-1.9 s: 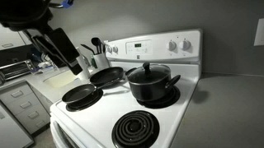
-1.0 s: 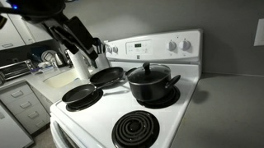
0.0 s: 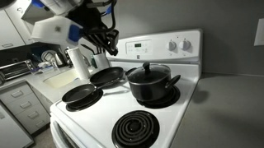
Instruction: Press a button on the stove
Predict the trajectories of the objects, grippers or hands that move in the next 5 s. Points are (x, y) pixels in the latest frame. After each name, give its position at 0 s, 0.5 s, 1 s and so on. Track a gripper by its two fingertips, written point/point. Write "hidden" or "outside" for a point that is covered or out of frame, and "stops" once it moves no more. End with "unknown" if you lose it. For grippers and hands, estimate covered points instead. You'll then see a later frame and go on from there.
gripper: (116, 54)/(113, 53) (119, 50)/(119, 50) (116, 51)/(116, 51) (120, 51)/(120, 51) (127, 49)/(127, 49) (132, 46)/(132, 46) (136, 45)/(136, 45) (136, 43)/(136, 43) (136, 45)/(136, 45) (135, 45)/(135, 45) (135, 48)/(135, 48)

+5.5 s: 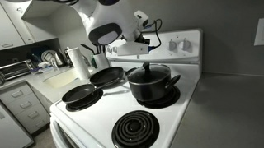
gripper: (142, 51)/(142, 51) (147, 54)/(147, 54) (146, 51)/(146, 51) (147, 51)/(146, 51) (147, 51)/(146, 51) (147, 51)/(146, 51) (146, 51)/(146, 51) (146, 51)/(146, 51) (140, 51)/(140, 51) (137, 52)/(137, 52) (126, 53)/(126, 53)

